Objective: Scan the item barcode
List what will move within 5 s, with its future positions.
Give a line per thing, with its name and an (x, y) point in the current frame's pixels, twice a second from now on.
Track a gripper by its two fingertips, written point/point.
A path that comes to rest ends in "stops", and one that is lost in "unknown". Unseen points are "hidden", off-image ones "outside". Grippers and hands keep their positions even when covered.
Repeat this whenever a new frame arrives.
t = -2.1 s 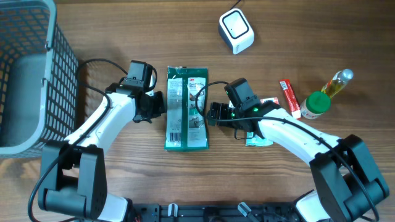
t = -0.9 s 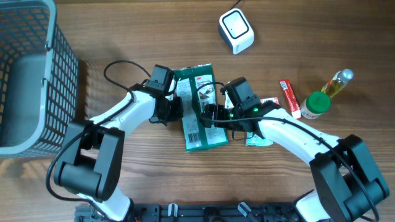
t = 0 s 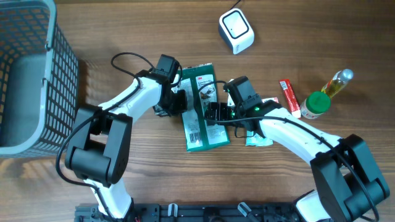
green 3M gloves package: (201, 107) (202, 107) (203, 107) (203, 107) (203, 108) (202, 109) (202, 107) (200, 107) (198, 106) (196, 106) (192, 106)
robot's left gripper: (182, 112)/(182, 112) (183, 111)/(183, 111) (183, 111)/(183, 111) (184, 110)/(184, 110) (184, 110)/(184, 110) (184, 110)/(184, 110) (184, 99)/(184, 99) (198, 104)/(198, 104) (197, 104)/(197, 104) (193, 102)/(193, 102) (188, 103)/(188, 103)
robot's right gripper: (206, 115)/(230, 116) (206, 116)/(231, 117) (208, 117)/(230, 118) (204, 118)/(212, 119) (200, 122)/(206, 123) (200, 125)/(206, 128) (204, 124)/(204, 124) (197, 120)/(206, 122) (197, 121)/(204, 124) (194, 121)/(202, 124) (193, 119)/(202, 124)

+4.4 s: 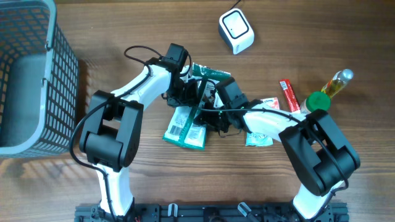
green 3M gloves package: (197, 106) (193, 106) (189, 105) (201, 102) (200, 106) (198, 107) (200, 106) (202, 107) (208, 110) stops
robot's left gripper: (196, 103)/(196, 103) (188, 103)/(188, 102) (188, 102)/(188, 102) (176, 95)/(176, 95) (177, 108)/(183, 106) (181, 104)/(189, 100) (179, 106)/(187, 103) (177, 109)/(186, 105) (186, 102)/(188, 101) (207, 101)/(207, 101) (206, 104)/(206, 103)
robot's right gripper: (195, 122)/(199, 124) (198, 117)/(208, 122) (191, 123)/(191, 123) (204, 119)/(204, 119) (204, 122)/(204, 122) (203, 121)/(203, 121) (205, 117)/(205, 117) (205, 116)/(205, 116) (214, 126)/(214, 126) (209, 122)/(215, 125) (206, 116)/(217, 124)

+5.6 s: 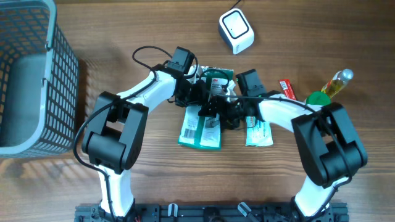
green 3M gloves package: (206, 108) (205, 107) (204, 107) (202, 105) (200, 102) (203, 97) (205, 93) hidden (226, 14) (218, 13) hidden
robot's left gripper: (205, 102)/(205, 102) (204, 101)/(204, 101) (204, 101)/(204, 101) (195, 95)/(195, 95) (135, 75)/(136, 74) (116, 84)/(142, 74) stops
robot's right gripper: (200, 116)/(211, 123) (207, 120)/(208, 121) (202, 118)/(208, 122) (202, 121)/(202, 121) (201, 120)/(201, 120) (201, 120)/(201, 120) (212, 65)/(213, 65) (235, 2)/(235, 2) (229, 11)/(229, 10) (216, 31)/(217, 30) (238, 26)/(238, 26)

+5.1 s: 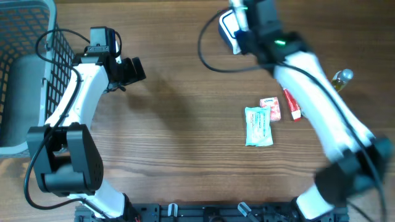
green 3M gloves package: hidden (286, 94) (289, 99) (287, 103) stops
robot's right gripper: (254, 30)/(254, 29) (282, 105)/(286, 105) (270, 94)/(301, 95) (274, 79)/(305, 81) (273, 73)/(305, 75) (277, 68)/(310, 70) (330, 77)/(378, 82) (341, 113)/(390, 114) (304, 120)/(349, 107) (273, 117)/(306, 110) (272, 119)/(303, 112)

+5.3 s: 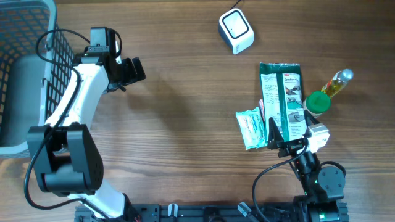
robot's left gripper: (115, 84)/(142, 74) (114, 81)/(141, 71) (78, 62)/(116, 51) (94, 99)/(130, 92) (77, 104)/(117, 106) (93, 106)/(129, 114) (114, 114)/(142, 115) (113, 118)/(143, 118) stops

